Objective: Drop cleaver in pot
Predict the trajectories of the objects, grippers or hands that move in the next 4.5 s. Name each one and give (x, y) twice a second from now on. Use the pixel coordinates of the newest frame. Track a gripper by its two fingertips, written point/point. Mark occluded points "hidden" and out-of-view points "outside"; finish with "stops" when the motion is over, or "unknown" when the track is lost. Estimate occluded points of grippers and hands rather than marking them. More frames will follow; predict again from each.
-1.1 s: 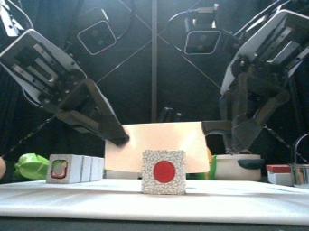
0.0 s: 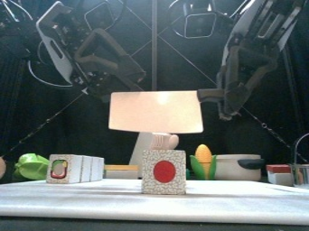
toy cleaver with black handle: (163, 110) (189, 96) (213, 98) (238, 121) (243, 139) (238, 145) (236, 144) (241, 158) (243, 163) (243, 163)
left gripper: (144, 76)/(142, 95) (123, 61)/(127, 82) (96, 61)/(103, 79) (84, 65)/(92, 83) (82, 69)/(91, 86) (83, 70)/(91, 87) (82, 72)/(90, 89) (81, 73)/(90, 89) (82, 76)/(90, 92) (84, 81)/(91, 95)
right gripper: (230, 116)/(224, 119) (241, 87)/(236, 91) (253, 84)/(249, 86) (268, 106)/(262, 106) (270, 126)/(263, 125) (265, 134)/(258, 132) (263, 133)/(255, 130) (263, 132)/(252, 128) (257, 128)/(247, 123) (250, 123)/(241, 119)

